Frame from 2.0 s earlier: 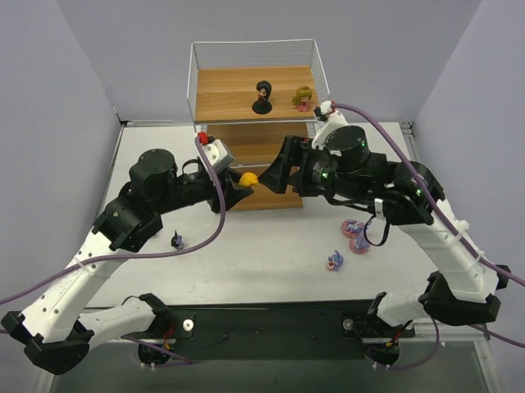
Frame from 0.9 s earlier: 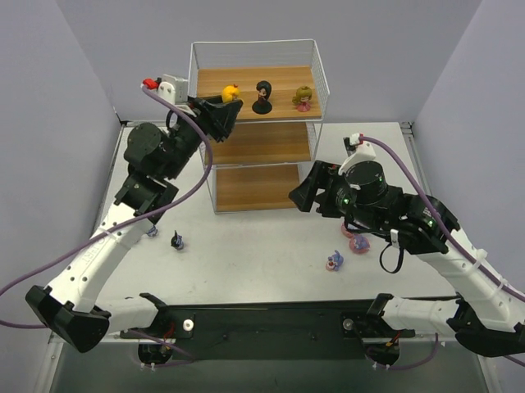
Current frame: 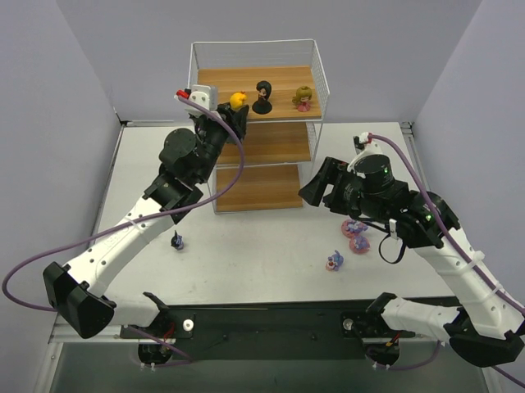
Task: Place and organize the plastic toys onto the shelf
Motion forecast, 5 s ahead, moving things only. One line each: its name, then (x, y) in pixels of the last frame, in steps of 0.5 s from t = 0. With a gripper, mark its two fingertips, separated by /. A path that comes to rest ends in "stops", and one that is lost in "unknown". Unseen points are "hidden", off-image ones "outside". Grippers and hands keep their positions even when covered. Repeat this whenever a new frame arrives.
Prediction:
robot's left gripper: (233, 103)/(247, 105) (234, 104)/(248, 106) (234, 103)/(247, 105) (230, 102)/(249, 105) (226, 101)/(252, 105) (214, 91)/(242, 94) (188, 87)/(216, 89) (161, 96)/(185, 92) (173, 96)/(194, 93) (177, 92)/(193, 91) (185, 91)/(196, 90)
robot's right gripper: (300, 193)/(320, 198) (301, 192)/(320, 197) (301, 193)/(320, 198) (301, 193)/(320, 199) (302, 192)/(320, 198) (303, 191)/(319, 195) (287, 143)/(287, 143) (255, 118)/(255, 118) (250, 111)/(250, 111) (246, 109)/(246, 109) (241, 111)/(241, 111)

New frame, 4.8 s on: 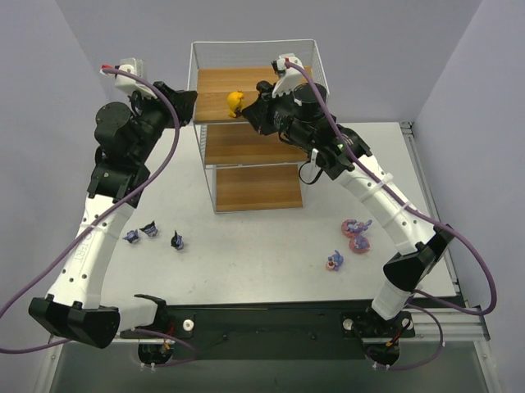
yellow-haired figurine: (235, 104) (234, 104) (229, 102) (226, 100) (225, 99) stops
robot's left gripper: (183, 92)/(195, 91) (186, 91)/(197, 90) (187, 90)/(197, 90) (188, 90)/(198, 89) (187, 88)/(195, 88) (187, 86)/(194, 86) (187, 86)/(194, 85) (187, 86)/(194, 85) (187, 86)/(194, 85) (185, 81)/(200, 80) (159, 77)/(185, 79)
robot's right gripper: (242, 111)/(242, 111) (239, 112)/(239, 112) (232, 113)/(232, 113) (230, 109)/(230, 109) (228, 111)/(228, 111) (224, 111)/(224, 111) (216, 109)/(216, 109) (211, 109)/(211, 109) (220, 119)/(235, 114) (289, 136)/(312, 133) (324, 203)/(348, 210)

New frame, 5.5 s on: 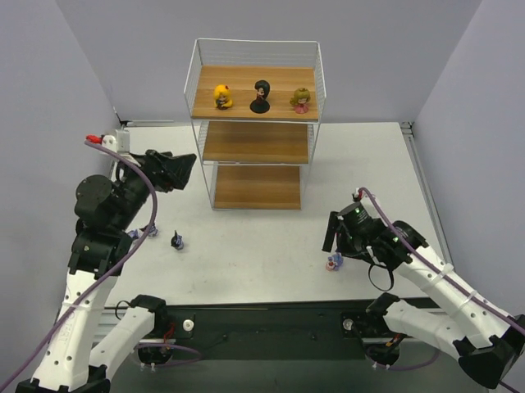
blue bunny toy: (335, 261) (335, 261) (332, 259) (315, 246) (291, 251) (287, 254) (285, 255) (284, 253) (278, 234) (277, 185) (288, 154)
robot's left gripper: (171, 153)/(194, 153) (194, 196)/(215, 196) (205, 212)/(225, 212) (236, 231)/(253, 240) (265, 227)/(278, 251) (281, 240)/(290, 267) (289, 246)/(295, 266) (289, 248)/(294, 262) (280, 235)/(288, 247) (273, 177)/(287, 183) (284, 148)/(299, 150)
robot's right gripper: (325, 246)/(350, 251) (328, 254)/(347, 256) (335, 249)/(337, 249) (326, 237)/(327, 237) (297, 233)/(298, 233) (291, 239)/(291, 239) (288, 242)/(288, 241) (285, 239)/(297, 235) (314, 211)/(334, 214) (332, 221)/(350, 227) (343, 228)/(362, 234)

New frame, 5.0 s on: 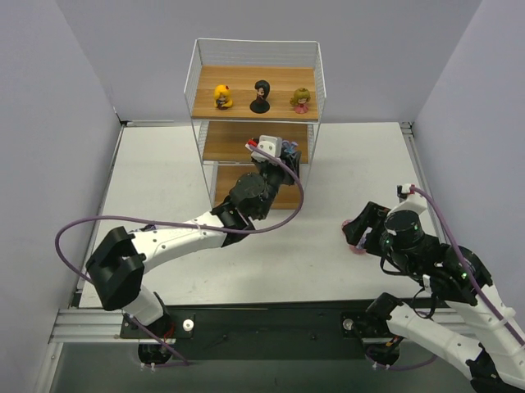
blue bunny toy: (288, 154) (293, 148) (292, 147) (283, 140) (289, 141) (296, 143) (300, 144) stops
robot's left gripper: (284, 148)/(299, 150) (285, 141)/(300, 142) (283, 138)/(298, 138) (278, 132)/(292, 132) (284, 134)/(298, 134) (292, 135)/(306, 136) (283, 134)/(310, 136) (282, 133)/(310, 135) (275, 138)/(303, 140) (250, 145)/(282, 149) (232, 197)/(260, 202)
robot's right gripper: (343, 228)/(362, 234) (347, 234)/(366, 240) (351, 237)/(370, 243) (353, 240)/(372, 246) (355, 243)/(374, 249) (355, 244)/(375, 249) (356, 244)/(375, 250) (356, 245)/(375, 250) (356, 245)/(375, 251) (352, 240)/(371, 247) (359, 236)/(367, 239)

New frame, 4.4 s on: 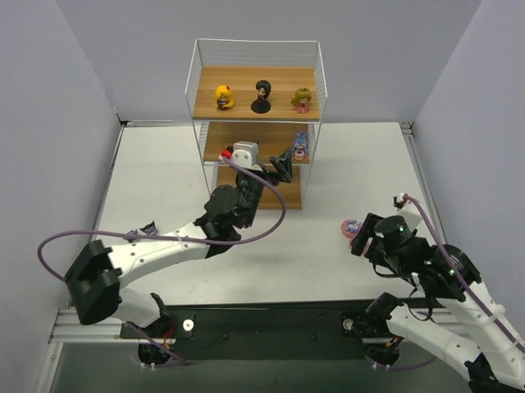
purple bunny on pink base: (359, 244) (359, 244) (359, 244) (355, 242) (335, 236) (304, 231) (292, 246) (285, 246) (280, 236) (265, 190) (266, 161)
robot's left gripper: (257, 143)/(289, 146) (233, 190)/(262, 195) (237, 209)/(262, 216) (238, 215)/(261, 222) (251, 224)/(270, 238) (279, 217)/(287, 242) (287, 237)/(293, 264) (290, 244)/(292, 257) (287, 241)/(292, 256) (260, 186)/(274, 194) (258, 149)/(274, 151)
robot's right gripper: (352, 242)/(372, 249) (363, 238)/(371, 242) (357, 235)/(363, 237) (356, 237)/(361, 238) (345, 234)/(346, 234) (311, 228)/(311, 228) (297, 242)/(297, 242) (295, 242)/(296, 242) (291, 235)/(309, 234) (327, 214)/(348, 218) (333, 220)/(353, 226)

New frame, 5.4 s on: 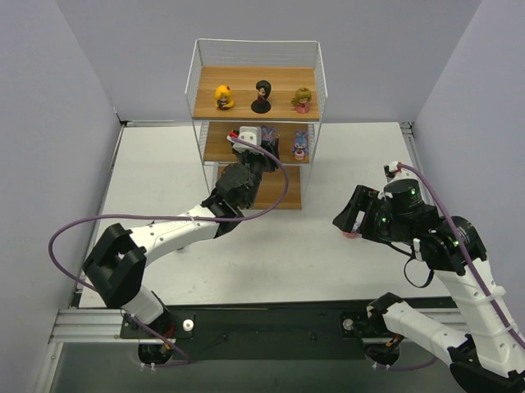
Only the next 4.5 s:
robot's left gripper: (259, 137)/(276, 138) (263, 138)/(279, 139) (261, 139)/(278, 140) (262, 140)/(280, 142) (262, 141)/(287, 144) (259, 141)/(288, 144) (239, 148)/(269, 150) (249, 149)/(276, 155) (259, 141)/(285, 148) (258, 142)/(281, 148)
robot's right gripper: (335, 222)/(355, 228) (337, 227)/(358, 233) (339, 230)/(359, 236) (339, 233)/(360, 239) stops

